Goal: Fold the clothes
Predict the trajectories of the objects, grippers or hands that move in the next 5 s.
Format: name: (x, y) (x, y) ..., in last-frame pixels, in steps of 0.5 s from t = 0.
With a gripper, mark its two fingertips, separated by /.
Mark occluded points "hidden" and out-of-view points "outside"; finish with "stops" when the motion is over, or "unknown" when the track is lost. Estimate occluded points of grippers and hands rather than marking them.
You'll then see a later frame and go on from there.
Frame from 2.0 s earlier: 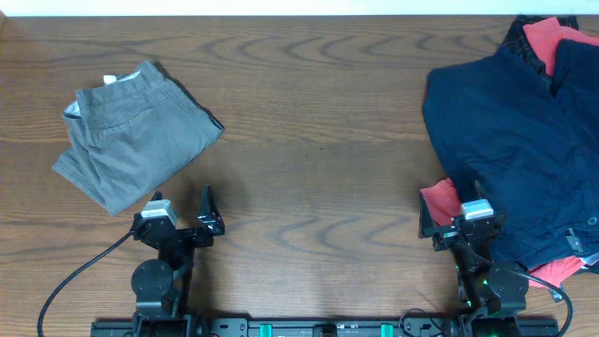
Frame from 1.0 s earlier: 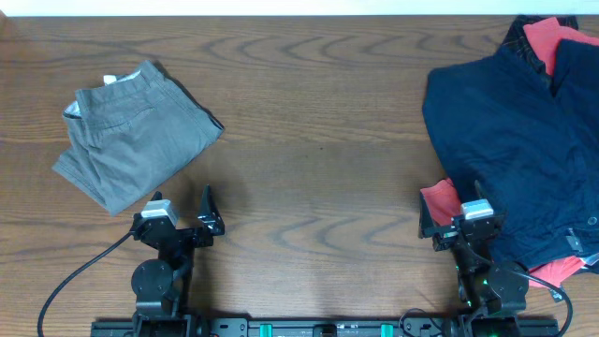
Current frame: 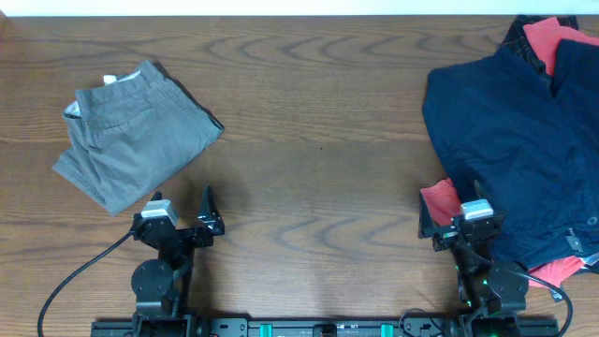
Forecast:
navy blue shorts: (513, 154) (513, 154) (513, 154) (513, 154) (514, 154) (516, 149) (504, 128) (468, 109) (427, 101) (391, 108) (391, 110)
crumpled navy garment: (545, 152) (545, 152) (545, 152) (545, 152) (545, 152) (541, 151) (523, 148) (505, 148) (493, 148) stops
red garment: (518, 183) (518, 183) (518, 183) (518, 183) (518, 183) (514, 181) (495, 175) (487, 172) (482, 170) stops
black plaid garment: (535, 54) (535, 54) (535, 54) (535, 54) (535, 54) (534, 54) (525, 52) hidden hidden (513, 49) (513, 49)
robot's left gripper: (162, 194)/(208, 188) (170, 195)/(214, 190) (172, 191)/(217, 181) (180, 191)/(223, 179) (182, 194)/(224, 182) (182, 193)/(224, 181) (182, 192)/(224, 180) (182, 192)/(224, 180) (182, 192)/(224, 180) (182, 188)/(224, 176) (203, 181)/(241, 168)
robot's right gripper: (421, 194)/(473, 182) (426, 190)/(477, 183) (425, 157)/(474, 150) (423, 131)/(461, 125) (435, 133)/(447, 132) (474, 119)/(474, 119) (530, 48)/(530, 48) outside (434, 7)/(434, 7) (306, 39)/(313, 36) (384, 67)/(435, 67)

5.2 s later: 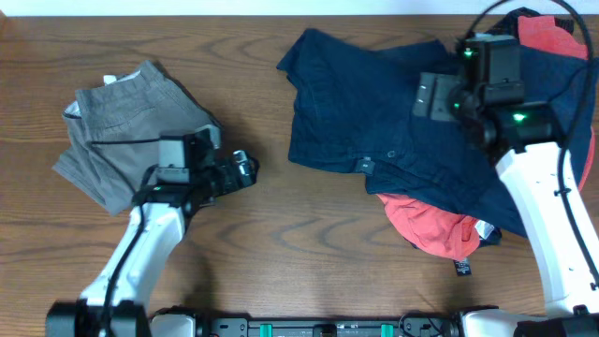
navy blue shorts: (391, 110) (391, 110) (390, 112) (353, 118) (318, 124) (300, 128) (286, 132) stops
crumpled navy garment: (493, 148) (493, 148) (493, 148) (492, 150) (489, 150) (488, 149) (501, 147) (542, 160) (551, 168) stops
red garment: (482, 170) (482, 170) (482, 170) (479, 171) (477, 172) (476, 171) (490, 173) (551, 195) (571, 206) stops
black plaid garment: (513, 49) (513, 49) (513, 49) (508, 50) (505, 51) (505, 51) (514, 52) (550, 67) (562, 75) stops
robot's left gripper: (225, 174)/(259, 164) (275, 154)/(307, 151) (301, 153)/(304, 153) (229, 114)/(230, 113) (139, 108)/(140, 107) (154, 137)/(155, 137) (169, 144)/(170, 144) (170, 145)/(170, 145) (172, 152)/(173, 151) (125, 173)/(162, 149) (136, 166)/(144, 160)
robot's right gripper: (424, 90)/(477, 96) (448, 124)/(501, 133) (450, 125)/(504, 135) (454, 127)/(500, 136) (442, 152)/(444, 153) (400, 130)/(401, 130) (456, 137)/(456, 137) (569, 182)/(572, 184) (484, 118)/(500, 123) (430, 129)/(447, 130) (431, 139)/(449, 140)

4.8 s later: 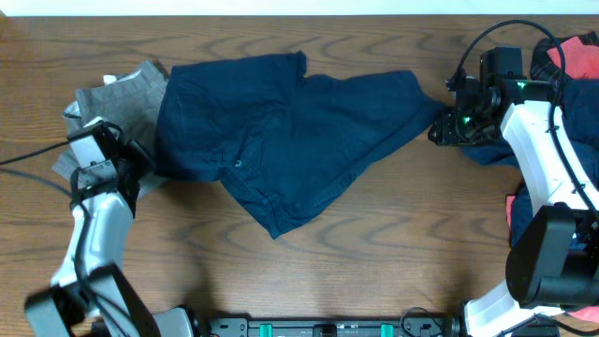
navy blue shorts: (286, 134) (282, 136) (276, 142) (276, 142) (276, 142) (292, 146) (330, 156) (344, 163) (342, 154) (335, 148) (332, 146)
folded gray shorts: (137, 136) (122, 139) (108, 143) stops
robot's left gripper: (127, 159)/(140, 149) (112, 174)/(117, 168) (82, 175)/(85, 168) (153, 159)/(164, 140) (224, 204)/(246, 190) (240, 216)/(264, 205) (230, 192)/(256, 180) (235, 192)/(259, 177) (241, 130)/(242, 130) (216, 134)/(233, 122) (256, 182)/(275, 173)
robot's right gripper: (431, 135)/(449, 136) (431, 142)/(449, 143) (430, 144)/(450, 145) (425, 136)/(453, 138) (413, 125)/(443, 128) (399, 117)/(400, 118) (483, 147)/(483, 147) (491, 167)/(491, 167) (481, 183)/(481, 183) (430, 200)/(451, 202) (398, 109)/(423, 110)

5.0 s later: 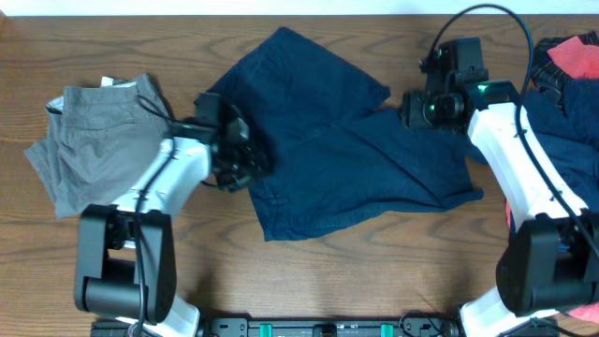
navy blue shorts: (332, 146) (329, 147) (323, 167) (320, 170) (315, 172) (314, 173) (315, 172) (315, 173) (313, 175) (312, 177) (318, 172)
robot's left gripper: (256, 182)/(275, 173) (274, 204)/(295, 198) (263, 234)/(286, 226) (257, 234)/(279, 224) stops
robot's right gripper: (398, 109)/(423, 110) (371, 85)/(398, 87) (363, 101)/(384, 103) (358, 124)/(358, 124) (329, 103)/(329, 103) (300, 144)/(315, 134) (351, 72)/(378, 66) (322, 109)/(348, 105) (285, 145)/(302, 137) (296, 149)/(296, 149) (377, 74)/(377, 74)

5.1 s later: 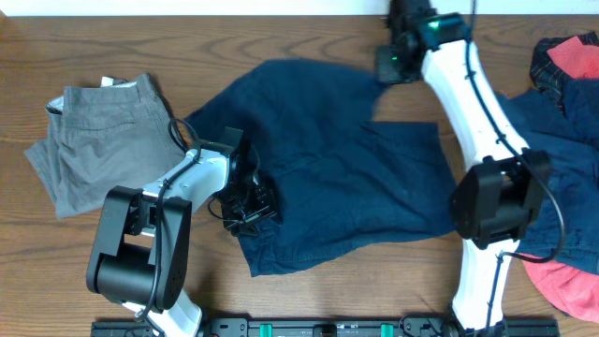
navy blue shorts: (319, 170) (328, 168) (313, 148) (311, 148) (309, 148) (309, 148) (309, 148) (309, 148) (309, 148) (308, 150) (312, 159)
robot's left gripper: (257, 234)/(279, 224) (256, 230)/(279, 221) (208, 167)/(229, 157) (193, 171)/(226, 160) (177, 194)/(216, 183) (179, 214)/(215, 196) (180, 201)/(218, 187) (183, 210)/(208, 187) (187, 206)/(200, 193) (194, 205)/(195, 205) (210, 226)/(211, 226)
robot's right gripper: (400, 73)/(400, 73) (443, 89)/(459, 91) (475, 109)/(490, 114) (465, 118)/(480, 124) (442, 160)/(468, 177) (356, 231)/(392, 257) (350, 235)/(377, 265) (367, 243)/(387, 272) (374, 253)/(381, 263) (382, 254)/(382, 254) (427, 231)/(427, 231)

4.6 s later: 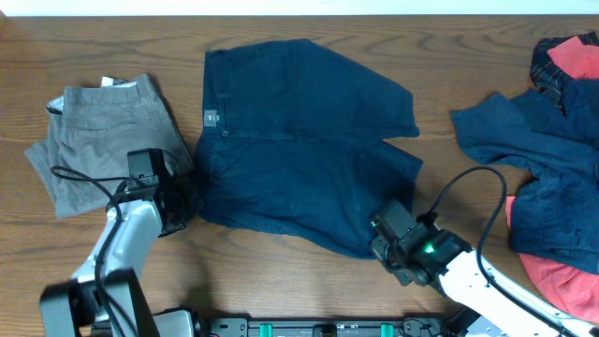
navy blue shorts: (308, 150) (313, 160) (318, 163) (323, 153) (322, 150) (317, 144) (316, 142) (316, 142) (319, 143) (317, 151) (305, 166)
robot's left gripper: (194, 206)/(195, 205) (214, 234)/(215, 233) (213, 216)/(214, 215) (210, 166)/(211, 166) (206, 139)/(207, 138) (195, 143)/(199, 139) (170, 151)/(180, 140) (189, 185)/(216, 164) (210, 188)/(226, 176) (227, 207)/(228, 207) (218, 186)/(219, 185)
robot's right gripper: (385, 252)/(385, 252) (435, 227)/(435, 227) (472, 170)/(472, 170) (435, 101)/(435, 101) (406, 81)/(406, 81) (371, 76)/(383, 79) (373, 77)/(390, 78) (365, 128)/(380, 129) (383, 150)/(394, 151) (374, 127)/(378, 127) (304, 201)/(304, 201)

